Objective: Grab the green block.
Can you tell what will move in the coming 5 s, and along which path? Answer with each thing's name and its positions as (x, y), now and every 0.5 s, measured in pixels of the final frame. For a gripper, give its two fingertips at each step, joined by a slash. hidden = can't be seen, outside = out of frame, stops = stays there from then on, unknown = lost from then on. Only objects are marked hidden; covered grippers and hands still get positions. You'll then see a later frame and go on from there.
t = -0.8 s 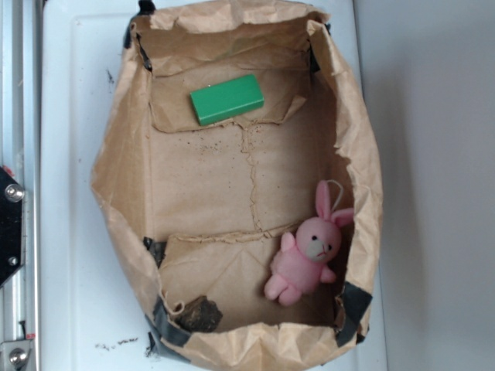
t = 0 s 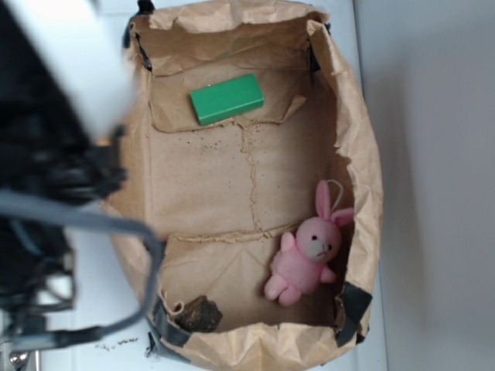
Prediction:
black robot gripper: (50, 155)/(58, 274) (121, 122)/(131, 221) (161, 108)/(173, 190) (175, 100)/(202, 170) (213, 79)/(253, 139) (221, 89)/(258, 148) (203, 101)/(238, 158) (185, 113)/(218, 169) (195, 103)/(230, 156) (203, 94)/(240, 146) (205, 87)/(241, 138)

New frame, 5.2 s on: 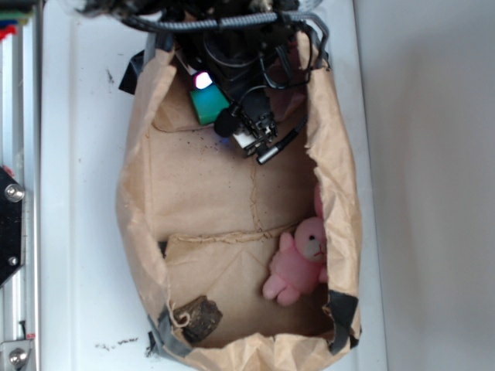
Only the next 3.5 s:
green block: (227, 100) (227, 100) (227, 100) (227, 100) (225, 100) (212, 99) (208, 104) (213, 126)
black robot gripper: (205, 83)/(240, 132) (209, 79)/(245, 128) (214, 81)/(248, 129) (216, 83)/(245, 127) (216, 84)/(239, 123) (202, 79)/(228, 121) (197, 80)/(224, 130) (199, 98)/(226, 162)

